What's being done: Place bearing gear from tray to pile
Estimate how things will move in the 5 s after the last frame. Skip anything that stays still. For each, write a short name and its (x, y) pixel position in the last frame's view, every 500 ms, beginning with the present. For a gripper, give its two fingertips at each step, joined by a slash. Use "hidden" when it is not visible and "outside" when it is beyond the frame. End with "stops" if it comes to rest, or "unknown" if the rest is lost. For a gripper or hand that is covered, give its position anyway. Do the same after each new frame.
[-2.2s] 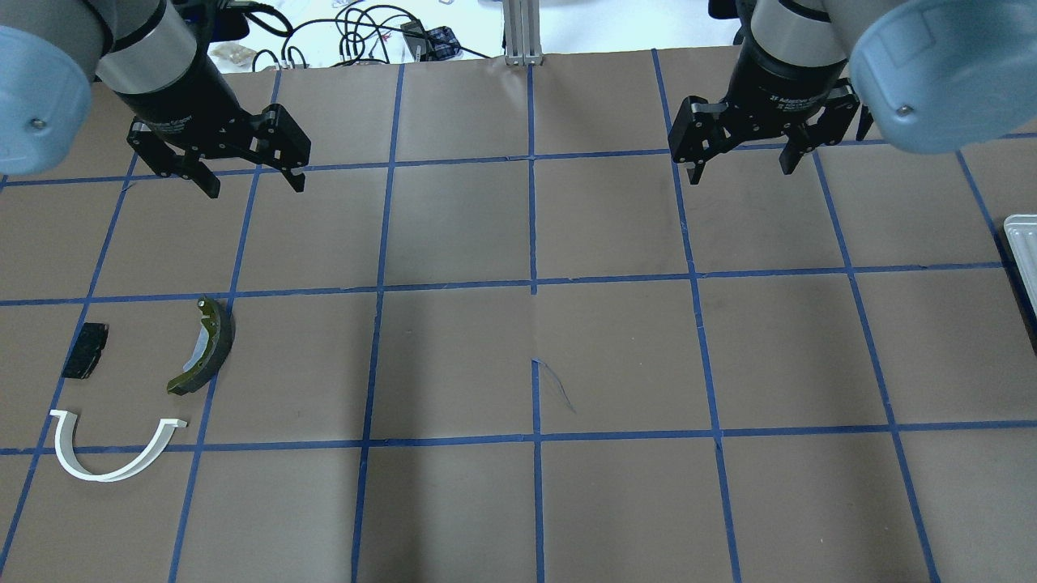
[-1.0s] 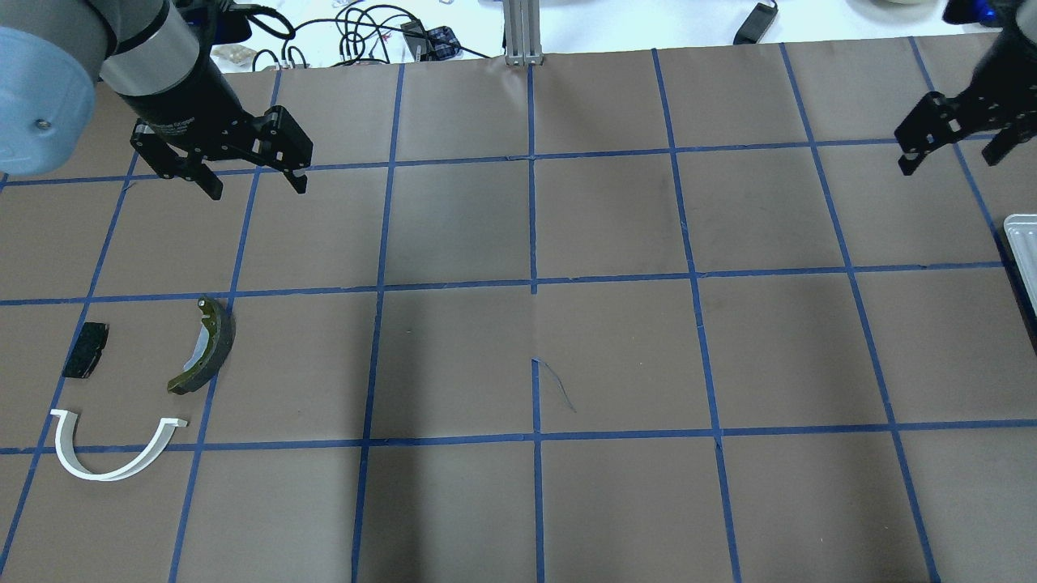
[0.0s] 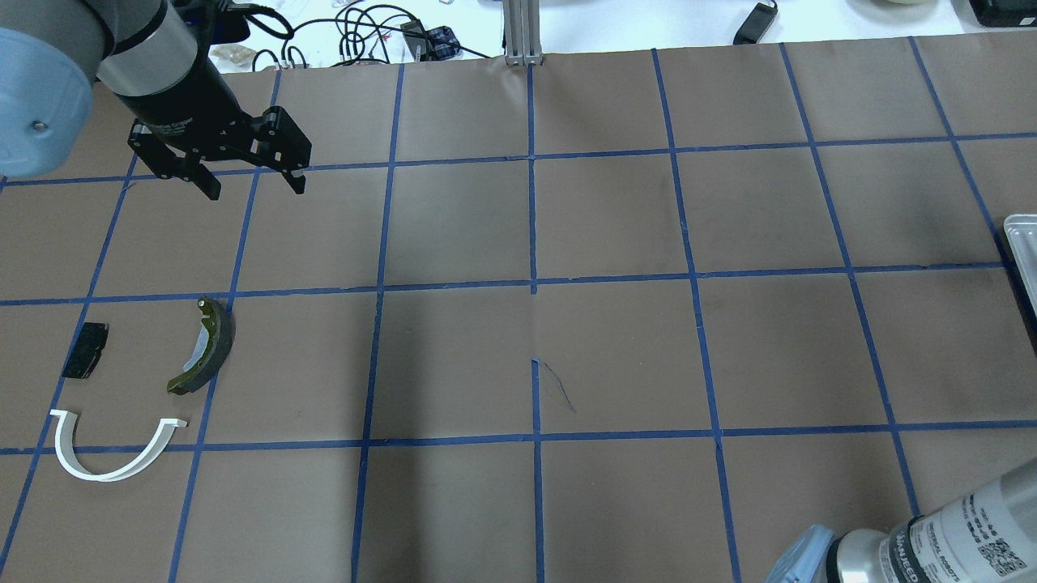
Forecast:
small black bearing gear: hidden hidden hidden hidden hidden hidden hidden hidden (747, 217) (650, 256) (518, 309)
robot's right gripper: outside outside outside outside outside outside outside (971, 234)/(987, 232) (788, 213)/(804, 211) (610, 245)/(626, 243) (496, 319)/(512, 317)

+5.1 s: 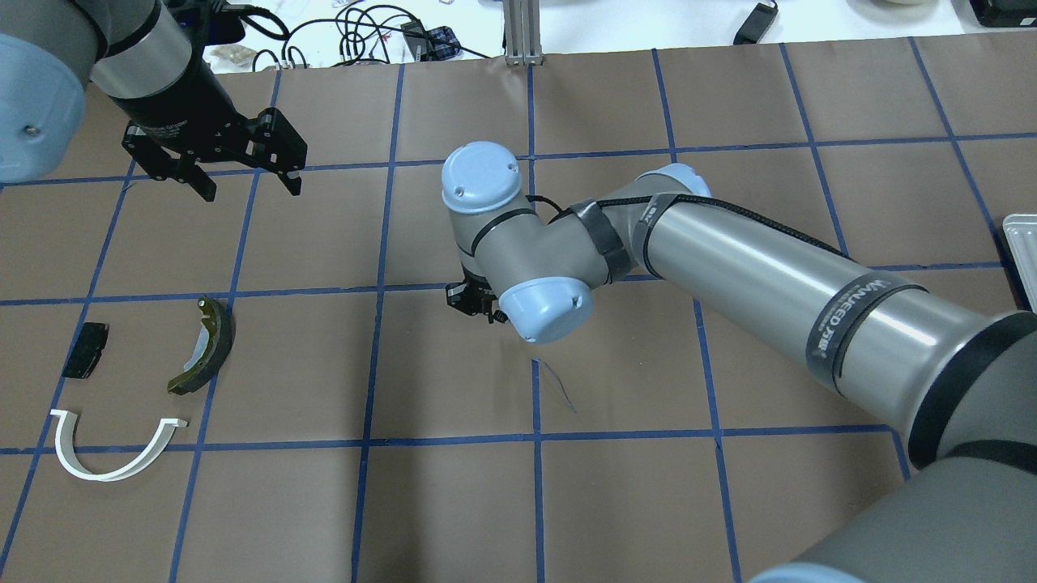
small black bearing gear: (493, 319) (493, 322) (494, 324) (490, 324) (489, 324) (491, 324) (491, 324) (491, 324) (489, 322) (477, 310) (373, 254)
robot's left gripper: (219, 196)/(297, 190) (224, 199)/(300, 192) (278, 212)/(350, 205) (385, 250)/(450, 244) (434, 283)/(495, 279) (446, 307)/(500, 302) (456, 315)/(499, 312) (464, 322)/(505, 320) (477, 324)/(498, 323) (469, 303)/(484, 302) (354, 235)/(370, 233)
robot's right gripper: (490, 326)/(506, 324) (548, 263)/(597, 254) (791, 201)/(854, 189) (985, 235)/outside outside outside outside outside outside outside outside

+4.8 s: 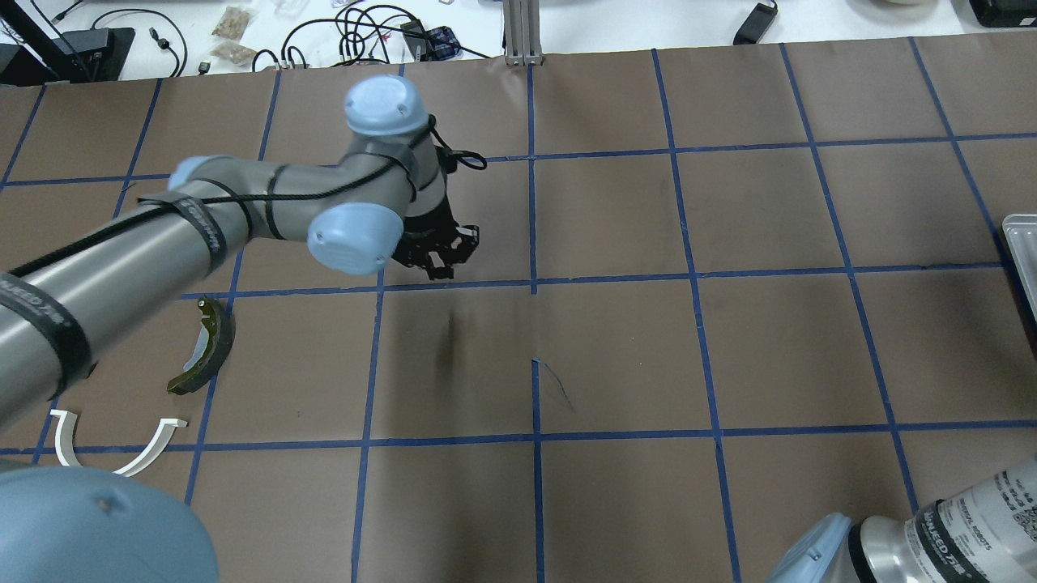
small black bearing gear: (441, 274) (253, 219) (154, 232) (136, 269) (138, 312) (152, 331) (155, 344) stops
small black bearing gear: hidden hidden (969, 223) (806, 207) (601, 225) (508, 278) (495, 306) (488, 324) stops
robot's left gripper: (410, 260)/(425, 259) (244, 216)/(260, 215) (138, 242)/(155, 241) (127, 280)/(143, 279) (134, 313)/(149, 312) (153, 332)/(167, 332) (148, 335)/(176, 334) (119, 316)/(175, 315) (129, 239)/(191, 233) (267, 207)/(330, 209) (400, 233)/(460, 242)
robot's right gripper: outside outside (938, 216)/(946, 207) (766, 186)/(778, 180) (587, 225)/(601, 221) (490, 300)/(505, 296) (486, 310)/(511, 304) (553, 208)/(616, 199) (654, 158)/(730, 149) (679, 176)/(765, 164) (690, 197)/(775, 183)

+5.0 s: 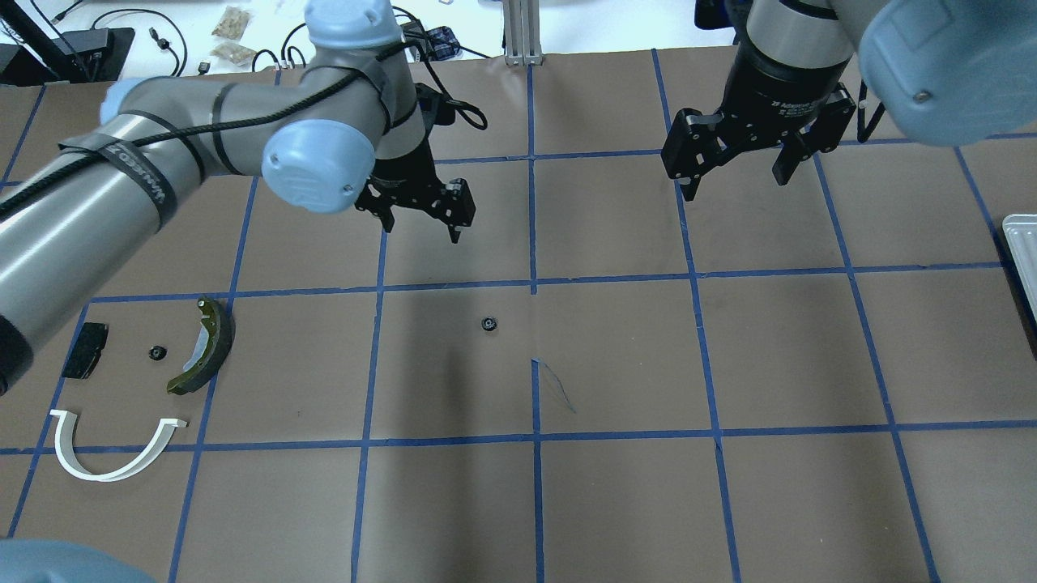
small black bearing gear: (488, 324) (488, 324) (488, 324) (488, 324) (488, 324) (488, 323) (488, 310) (416, 244) (283, 216) (111, 251) (116, 315)
robot's left gripper: (394, 229)/(454, 238) (435, 281)/(491, 291) (454, 297)/(507, 306) (465, 307)/(510, 315) (475, 314)/(504, 320) (481, 318)/(498, 321) (477, 298)/(491, 301) (366, 219)/(381, 220) (184, 207)/(199, 208) (85, 275)/(99, 275) (110, 314)/(124, 314)
robot's right gripper: (690, 195)/(775, 181) (690, 203)/(774, 190) (708, 187)/(795, 178) (717, 184)/(804, 176) stops

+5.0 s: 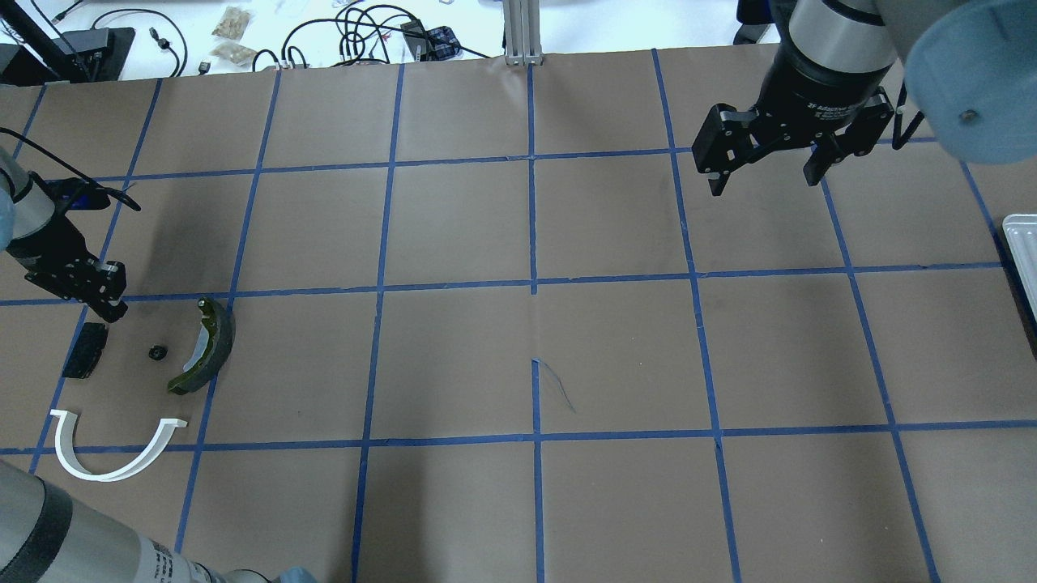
small black bearing gear: (115, 314) (124, 329) (133, 344) (135, 347) (136, 351) stops
robot's left gripper: (108, 312)/(121, 312) (124, 334)/(137, 334) (129, 343)/(142, 343) (130, 346)/(143, 346) (130, 349)/(143, 349) (113, 343)/(147, 342) (80, 282)/(139, 280) (128, 172)/(198, 175) (242, 163)/(317, 165) (264, 214)/(341, 215) (243, 234)/(322, 237)

